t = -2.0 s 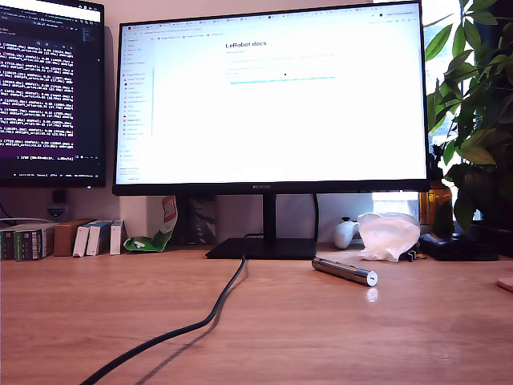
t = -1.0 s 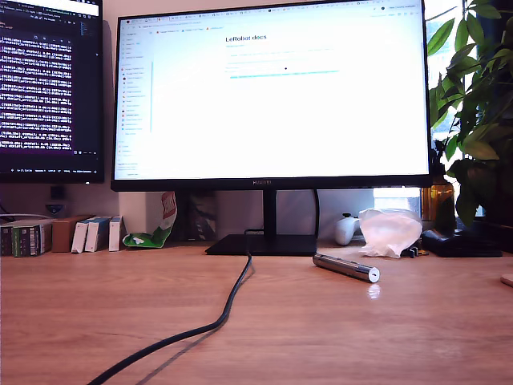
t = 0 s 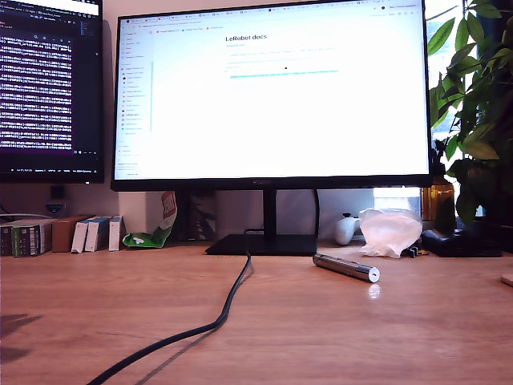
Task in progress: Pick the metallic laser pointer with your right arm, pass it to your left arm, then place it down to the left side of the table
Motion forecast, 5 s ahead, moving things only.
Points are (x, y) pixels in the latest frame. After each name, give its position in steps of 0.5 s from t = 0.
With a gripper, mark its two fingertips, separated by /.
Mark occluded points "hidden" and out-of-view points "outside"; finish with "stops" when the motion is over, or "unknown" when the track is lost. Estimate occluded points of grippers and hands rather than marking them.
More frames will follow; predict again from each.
metallic laser pointer: (346, 268) (346, 268) (346, 268) (346, 268) (346, 268) (346, 268) (344, 264) (330, 246) (296, 178) (225, 56) (173, 3)
left gripper: outside (13, 170)/(22, 164) (50, 181)/(63, 176) (74, 181)/(88, 176) (79, 181)/(95, 176) (79, 181)/(95, 176) (83, 178)/(99, 173) (101, 163)/(118, 156) (117, 116)/(130, 98) (135, 41)/(136, 14) (150, 14)/(146, 0)
right gripper: outside (416, 168)/(449, 178) (383, 201)/(414, 206) (354, 233)/(382, 234) (344, 265)/(371, 262) (353, 270)/(378, 267) (352, 274)/(375, 270) (340, 255)/(358, 248) (308, 187)/(315, 178) (238, 66)/(233, 54) (181, 11)/(179, 0)

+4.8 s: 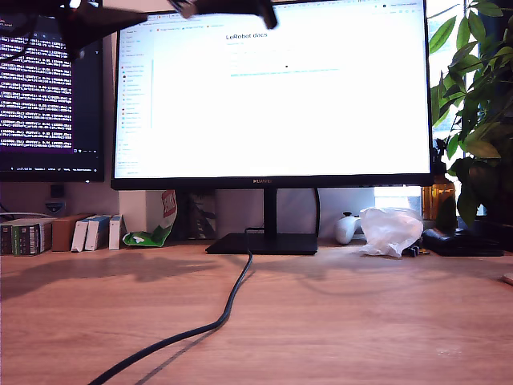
metallic laser pointer: (179, 4) (164, 2) (151, 1) (146, 9) (114, 58) (52, 123) (35, 122) (20, 110) (3, 104) hidden hidden
left gripper: (148, 18)/(144, 0) (151, 8)/(148, 0) (153, 0)/(151, 0) (149, 5)/(149, 2) (134, 50)/(139, 41) (70, 140)/(80, 135) (53, 148)/(63, 144) (37, 144)/(46, 140) (15, 150)/(24, 146) (2, 164)/(12, 160) outside
right gripper: (188, 14)/(184, 0) (172, 7)/(170, 0) (159, 3)/(158, 0) (174, 16)/(168, 6) (241, 53)/(231, 40) (292, 75)/(287, 71) (347, 58)/(343, 55) (406, 62)/(401, 59) (456, 73)/(451, 70) (468, 70)/(464, 67) (451, 63)/(447, 59)

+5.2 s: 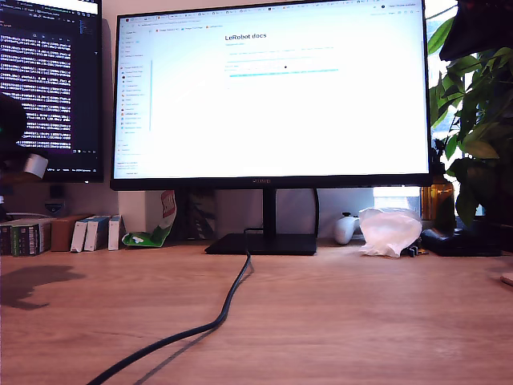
metallic laser pointer: hidden (2, 271) (7, 282) (11, 292) stops
right gripper: (443, 61)/(439, 57) (433, 60)/(429, 55) outside outside outside outside outside outside outside outside outside

